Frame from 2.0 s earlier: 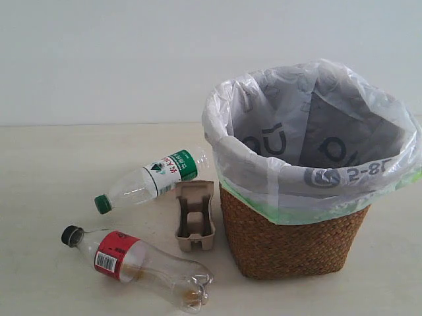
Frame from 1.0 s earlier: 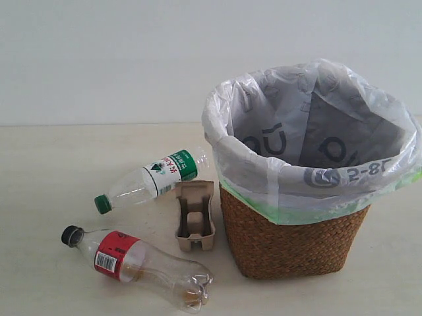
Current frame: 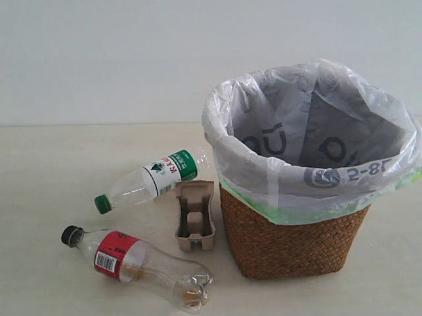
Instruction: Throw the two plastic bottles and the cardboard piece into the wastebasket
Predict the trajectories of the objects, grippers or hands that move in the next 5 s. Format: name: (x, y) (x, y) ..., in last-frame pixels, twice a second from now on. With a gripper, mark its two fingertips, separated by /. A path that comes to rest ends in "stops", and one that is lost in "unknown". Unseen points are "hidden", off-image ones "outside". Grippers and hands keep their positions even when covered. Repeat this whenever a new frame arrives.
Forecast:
robot's left gripper: outside (12, 201)/(12, 204) (89, 233)/(88, 236) (107, 201)/(102, 243) (117, 220)/(107, 262) (114, 240)/(99, 282) (118, 233)/(103, 275) (120, 227)/(101, 281) (128, 243)/(110, 295) (116, 259)/(107, 299) (69, 201)/(93, 230)

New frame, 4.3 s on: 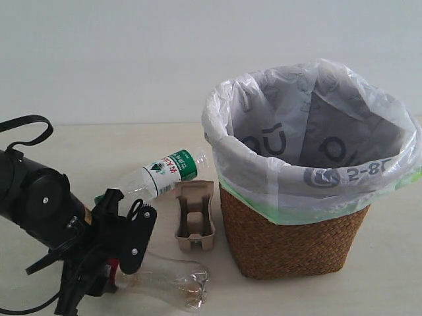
clear bottle with red label: (138, 275) hidden hidden hidden hidden (298, 165) (298, 165) (298, 165) (300, 165) (303, 165) (303, 165)
robot's left gripper: (125, 252)/(112, 291) (112, 238)/(116, 278) outside outside (206, 9)/outside (129, 17)/(201, 5) (69, 106)/(129, 137) (119, 176)/(179, 187) (153, 208)/(210, 207) (171, 207)/(226, 206) (168, 222)/(221, 223)

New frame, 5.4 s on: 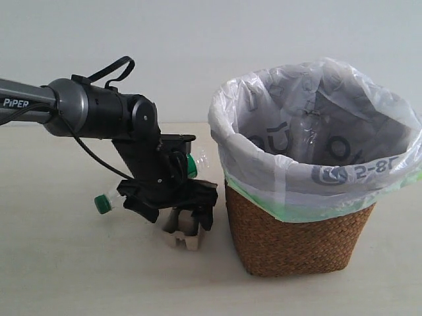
brown cardboard piece: (189, 215) (169, 230) (141, 236) (82, 206) (23, 176) hidden hidden hidden hidden hidden hidden
robot's left gripper: (160, 220)/(210, 227) (165, 236)/(183, 240) (125, 265)/(145, 269) (19, 230)/(44, 232) outside (131, 101)/(158, 78) (158, 30)/outside (91, 127)/(148, 147) (102, 150)/(142, 183) (128, 157)/(157, 195) (140, 162)/(167, 198)

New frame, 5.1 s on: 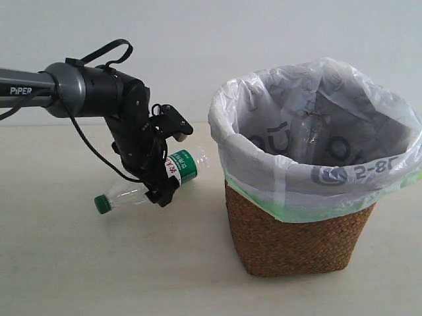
clear bottle with green cap: (154, 179) (152, 181) (89, 179) (25, 176) (70, 164) (186, 145) (278, 130) hidden hidden hidden hidden
robot's left gripper: (140, 167)/(167, 203) (145, 174)/(162, 195) (77, 168)/(108, 175) outside outside/(3, 222) outside (141, 0)/outside (106, 64)/(167, 52) (87, 128)/(147, 127) (82, 163)/(95, 163) (47, 275)/(50, 276)

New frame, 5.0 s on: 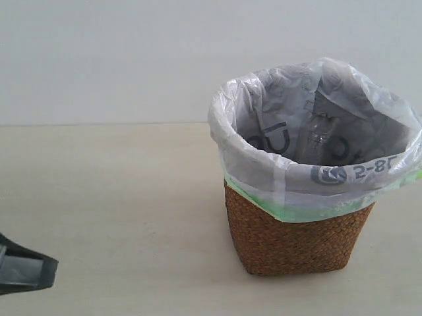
robot's left gripper: (47, 275)/(50, 276) (26, 294)/(29, 295) outside outside outside outside outside stops

